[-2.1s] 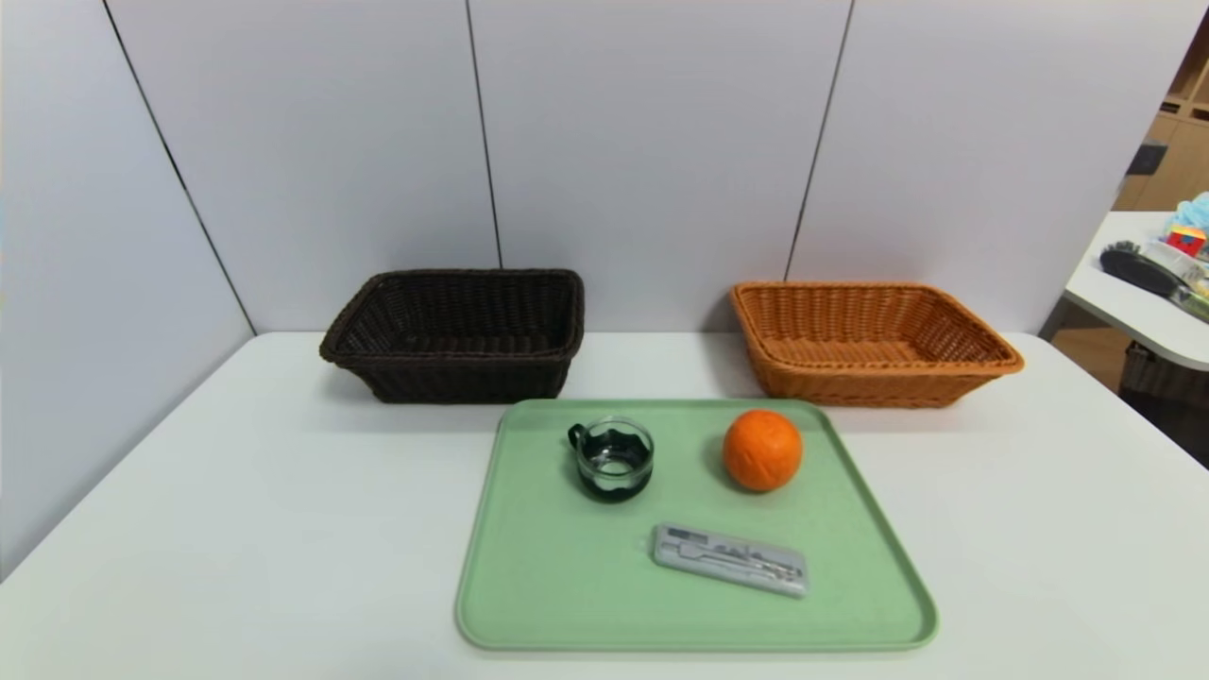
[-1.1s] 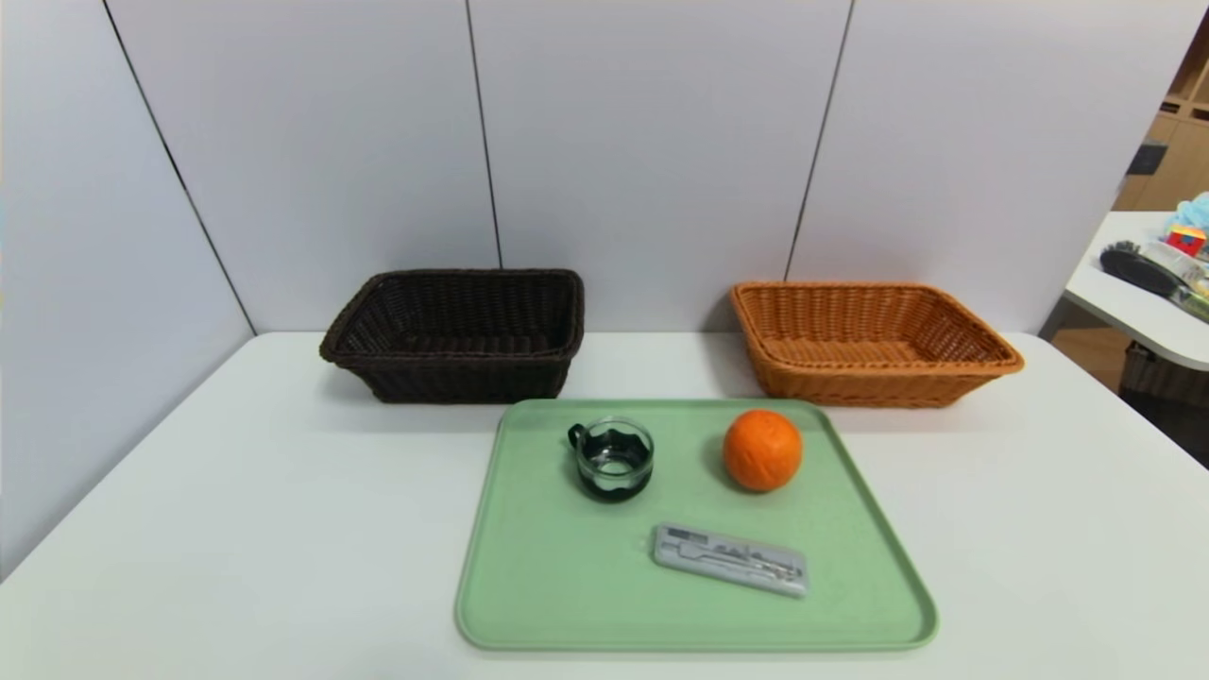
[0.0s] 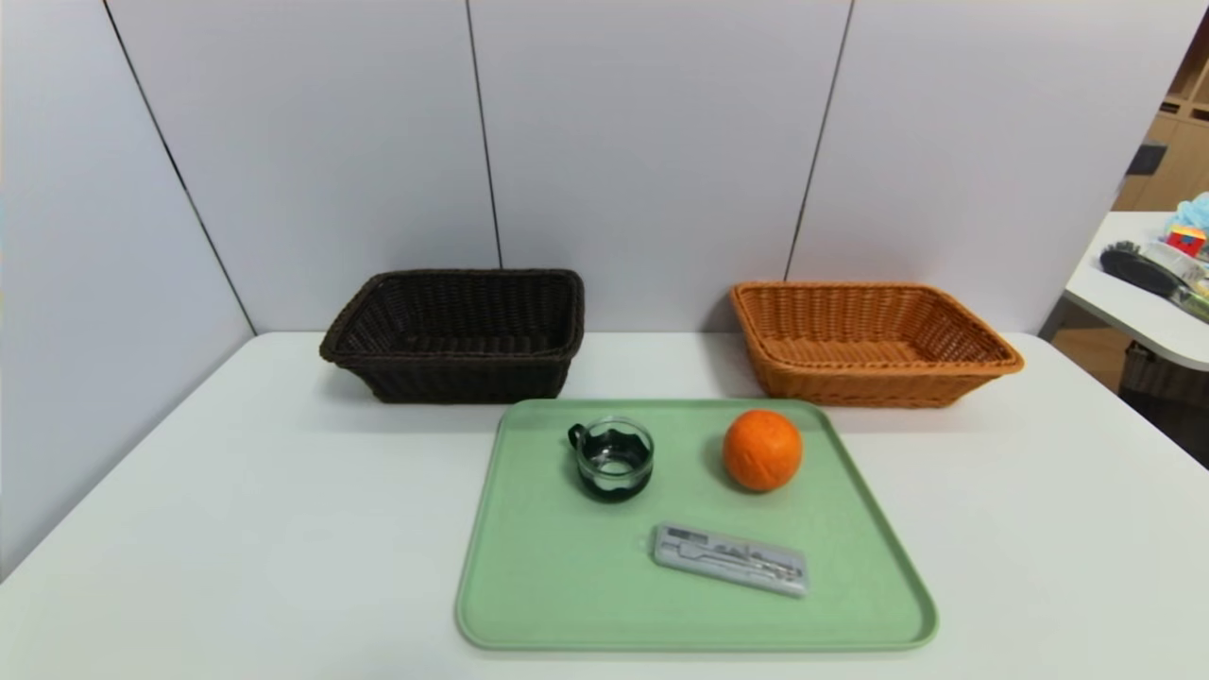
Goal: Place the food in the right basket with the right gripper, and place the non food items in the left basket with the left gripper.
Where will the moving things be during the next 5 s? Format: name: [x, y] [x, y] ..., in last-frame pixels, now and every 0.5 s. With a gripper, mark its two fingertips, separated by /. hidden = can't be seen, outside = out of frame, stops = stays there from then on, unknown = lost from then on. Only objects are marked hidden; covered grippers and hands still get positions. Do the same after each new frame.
robot's left gripper: outside outside/[60, 664] [71, 481]/[192, 515] [298, 427]/[380, 467] [425, 462]/[495, 525] [475, 473]/[551, 535] [469, 459]/[551, 509] [490, 436]/[585, 469] [500, 441]/[601, 451] [510, 452]/[611, 443] [523, 470]/[617, 455]
robot's right gripper: outside outside [1128, 592]/outside [1045, 598]/[1121, 552] [1002, 600]/[1066, 546] [968, 571]/[1032, 523] [940, 533]/[1009, 503] [939, 534]/[1011, 506] [942, 534]/[1015, 505] [943, 537]/[1016, 507] [947, 542]/[1020, 512]

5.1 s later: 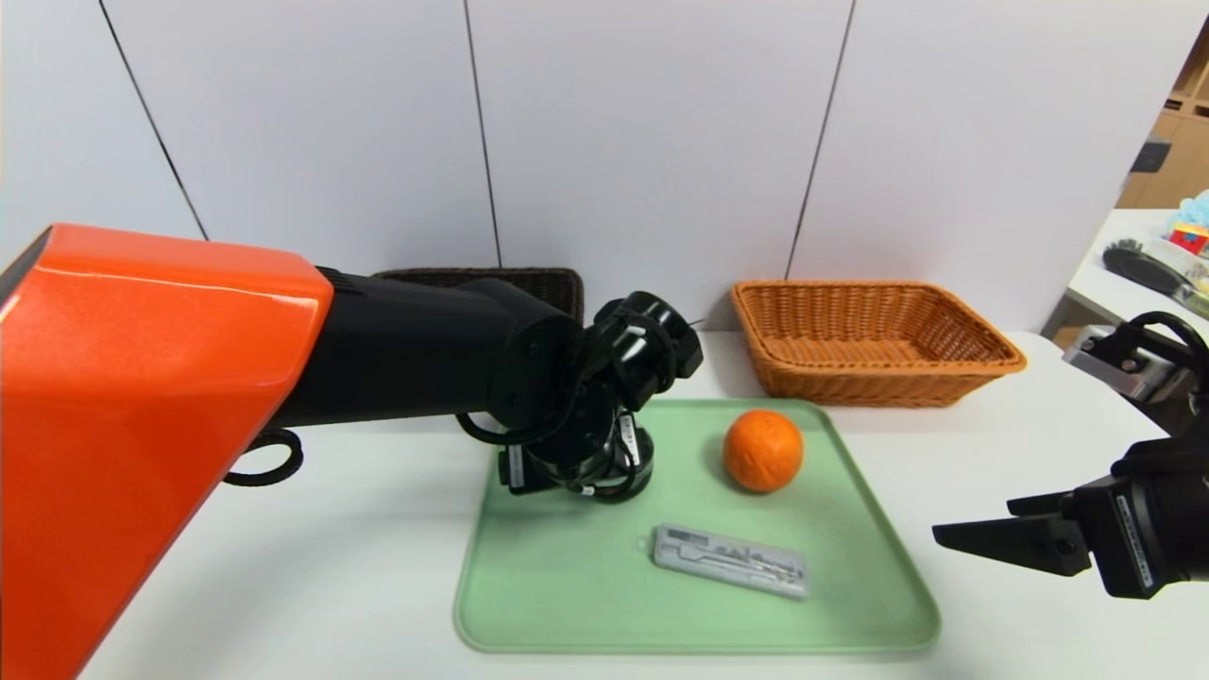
glass cup with black handle: [612, 459] [612, 461] [612, 463] [606, 442] [575, 370] [495, 289] [472, 287] [466, 315] [465, 328] [465, 330] hidden
robot's left gripper: [524, 471]/[617, 457] [537, 473]/[607, 463] [570, 466]/[575, 465] [568, 455]/[572, 455] [527, 380]/[532, 379] [454, 299]/[458, 298] [434, 292]/[437, 291] [435, 319]/[438, 319] [435, 335]/[438, 334] [422, 338]/[452, 334] [397, 310]/[458, 300]
robot's right gripper: [948, 544]/[1021, 513] [953, 545]/[1025, 514] [953, 543]/[1026, 513] [955, 542]/[1027, 513] [960, 541]/[1034, 512] [966, 548]/[1039, 518] [969, 552]/[1042, 522] [971, 560]/[1045, 531] [974, 561]/[1048, 531] [979, 564]/[1053, 534] [982, 567]/[1056, 537]

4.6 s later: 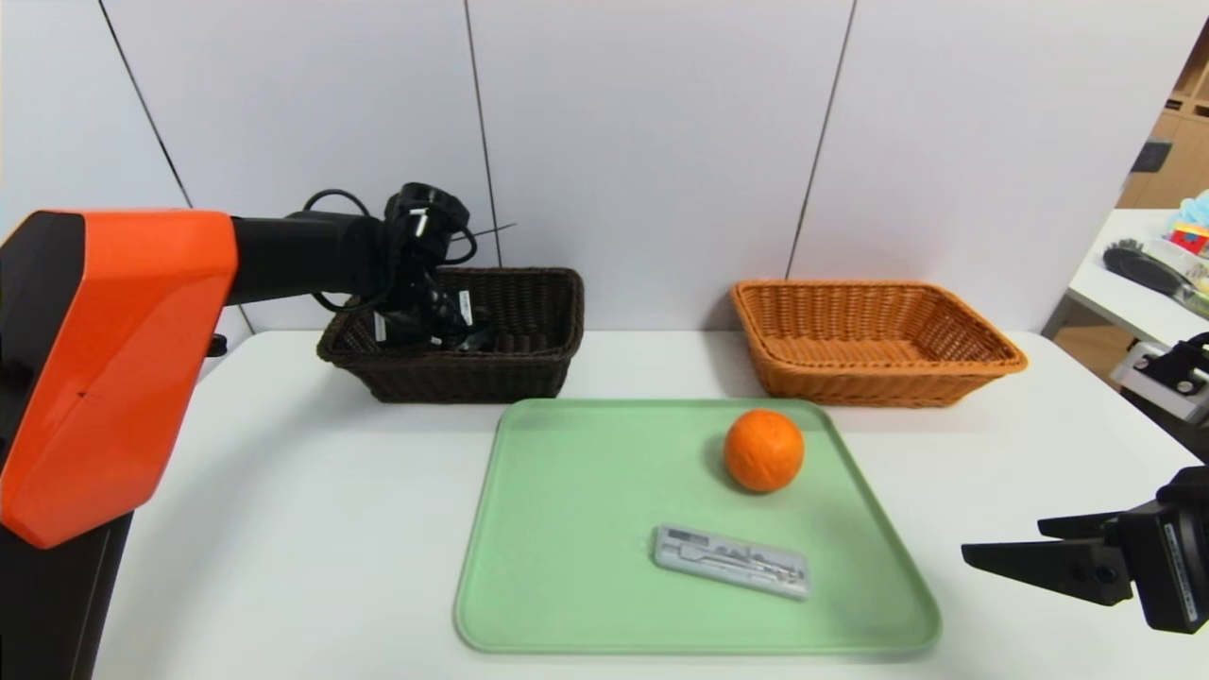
robot's left gripper: [418, 338]/[456, 333] [392, 294]/[458, 283] [442, 291]/[535, 285] [535, 394]/[634, 423] [607, 453]/[685, 534] [655, 495]/[695, 605] [689, 500]/[703, 606] [708, 507]/[717, 607] [716, 514]/[725, 611] [726, 502]/[735, 600] [720, 500]/[730, 599]
robot's right gripper: [980, 564]/[1054, 534] [982, 567]/[1056, 537] [982, 564]/[1056, 534] [991, 564]/[1066, 532] [993, 572]/[1068, 540] [995, 579]/[1070, 547] [998, 584]/[1074, 555] [999, 582]/[1077, 556] stops

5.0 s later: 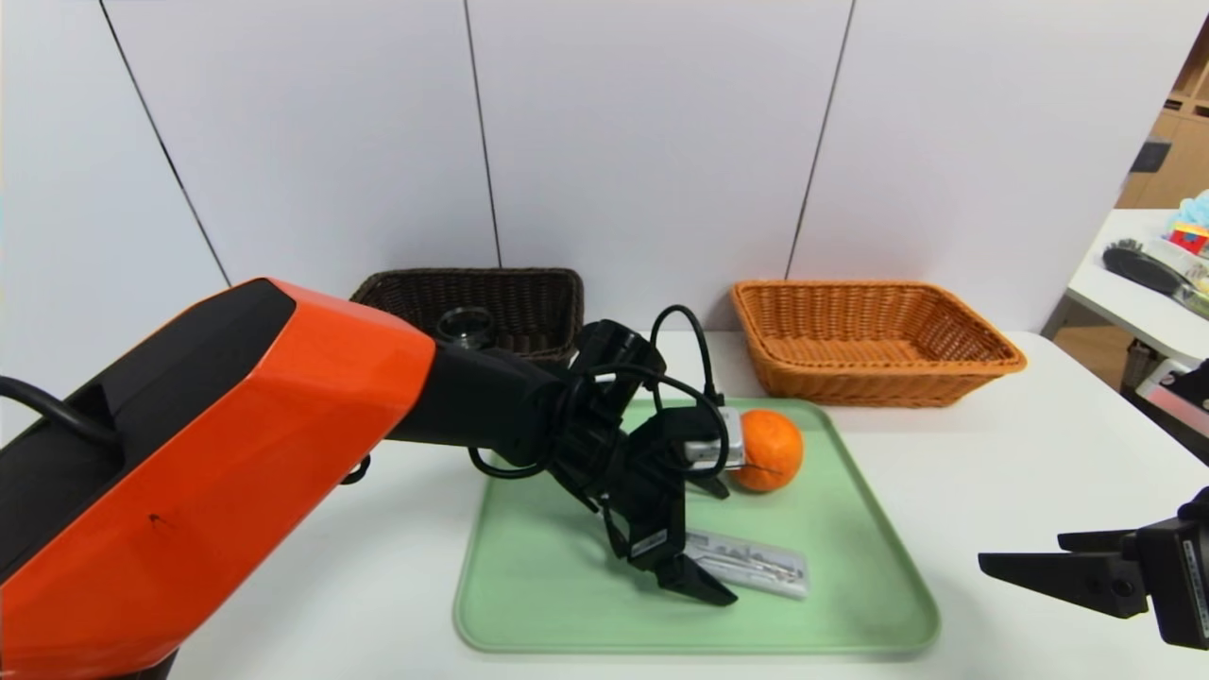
grey compass set case: [729, 561] [729, 561] [729, 561] [729, 559] [730, 550] [708, 510] [671, 451] [532, 317] [486, 278] [473, 301] [474, 312]
robot's left gripper: [720, 500]/[730, 599] [714, 509]/[726, 607] [715, 509]/[727, 608] [717, 526]/[724, 587] [719, 540]/[723, 571] [707, 511]/[711, 541] [650, 438]/[655, 469] [518, 308]/[525, 331] [473, 271]/[481, 290] [468, 297]/[475, 313] [472, 310]/[478, 325]

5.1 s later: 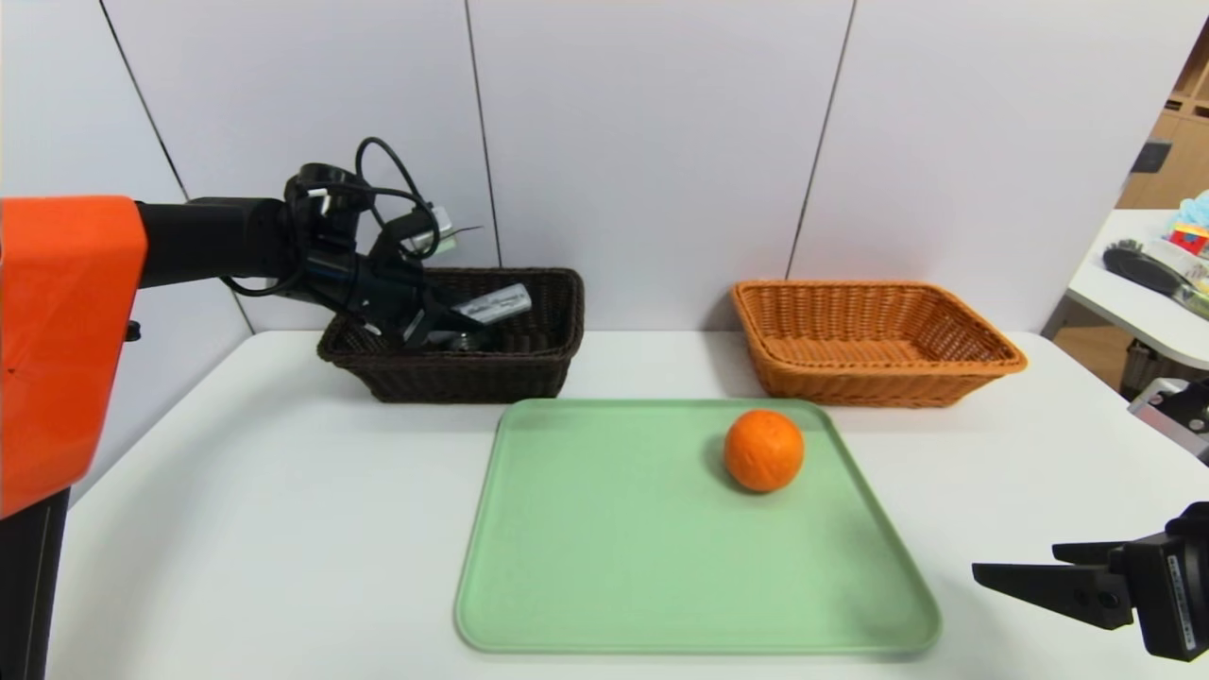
robot's left gripper: [473, 312]/[479, 327] [485, 318]/[491, 333] [484, 318]/[491, 334] [480, 293]/[500, 328] [479, 247]/[516, 271] [485, 302]/[538, 318] [445, 376]/[510, 403] [402, 455]/[477, 505] [397, 479]/[471, 541] stops
robot's right gripper: [991, 583]/[1070, 560] [990, 584]/[1070, 560] [991, 587]/[1070, 563] [992, 588]/[1070, 563] [991, 582]/[1070, 559] [990, 568]/[1069, 545] [978, 528]/[1055, 505] [882, 484]/[950, 456] [799, 445]/[875, 429] [751, 456]/[843, 444] [721, 455]/[810, 442]

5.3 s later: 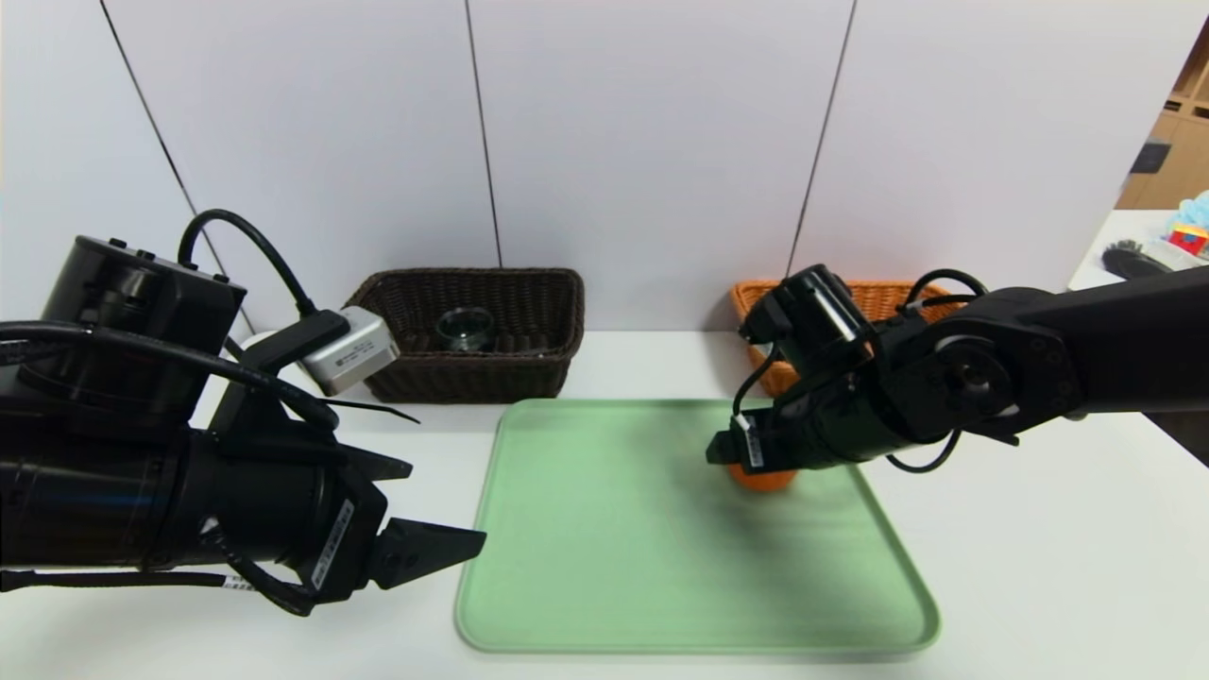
orange fruit: [763, 450] [759, 443] [792, 354] [838, 276] [860, 270] [861, 296] [860, 320] [859, 332] stops
robot's left gripper: [399, 483]/[473, 547] [400, 482]/[473, 546] [398, 481]/[472, 545] [397, 481]/[471, 546] [400, 473]/[474, 536] [401, 473]/[476, 535] [400, 477]/[475, 540] [400, 477]/[474, 539] [400, 473]/[475, 536] [398, 473]/[473, 536] [384, 460]/[460, 526]
robot's right gripper: [717, 461]/[801, 448] [729, 464]/[787, 455] [750, 365]/[811, 363] [823, 272]/[885, 277] [831, 275]/[887, 279] [837, 316]/[888, 318] [837, 331]/[887, 332] [835, 340]/[885, 340] [833, 342]/[892, 343] [833, 325]/[905, 327] [853, 282]/[939, 285]

